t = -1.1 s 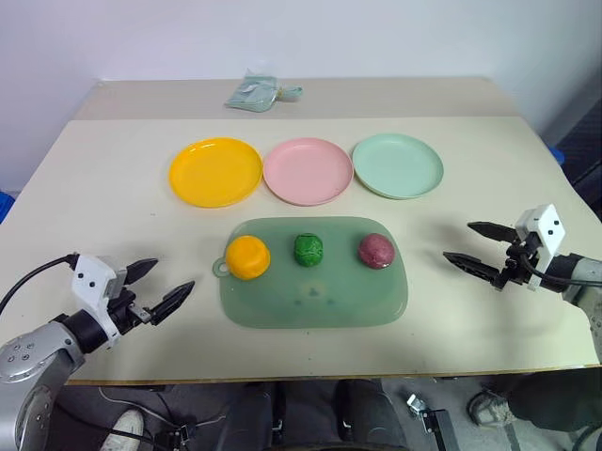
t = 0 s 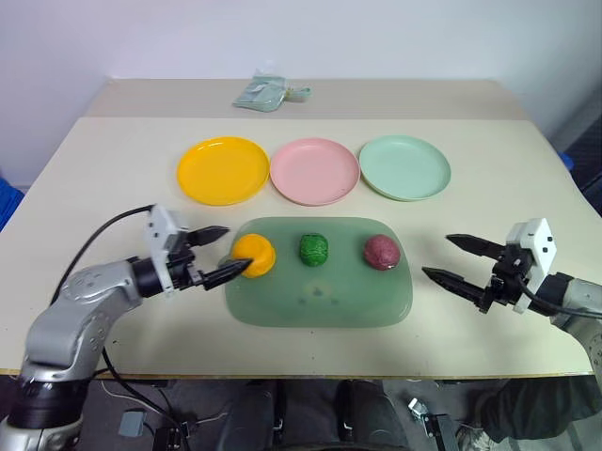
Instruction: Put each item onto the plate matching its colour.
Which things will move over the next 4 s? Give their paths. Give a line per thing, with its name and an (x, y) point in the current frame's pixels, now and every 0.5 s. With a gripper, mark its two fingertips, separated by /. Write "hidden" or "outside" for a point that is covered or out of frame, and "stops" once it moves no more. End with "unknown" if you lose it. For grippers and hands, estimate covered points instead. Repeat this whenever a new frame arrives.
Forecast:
orange round fruit: (253, 256) (243, 237) (202, 176) (204, 175) (204, 175) (202, 175) stops
green round vegetable: (313, 249) (313, 249) (313, 249) (313, 249) (314, 242) (336, 205) (406, 175) (417, 179) (415, 179)
purple-red onion: (382, 252) (382, 252) (382, 252) (382, 252) hidden (378, 251) (373, 249) (371, 238) (330, 176)
left gripper: (253, 259)/(229, 229) (260, 245)/(238, 218) (222, 174)/(190, 166) (225, 171)/(189, 160) (237, 215)/(203, 187) (275, 281)/(253, 242) (296, 294)/(274, 250) (284, 287)/(261, 246) (241, 255)/(208, 227)
right gripper: (421, 269)/(446, 237) (390, 280)/(415, 243) (365, 266)/(391, 229) (333, 254)/(359, 219) (303, 250)/(326, 217) (322, 213)/(344, 190) (380, 191)/(402, 167) (358, 242)/(377, 208) (313, 183)/(342, 165)

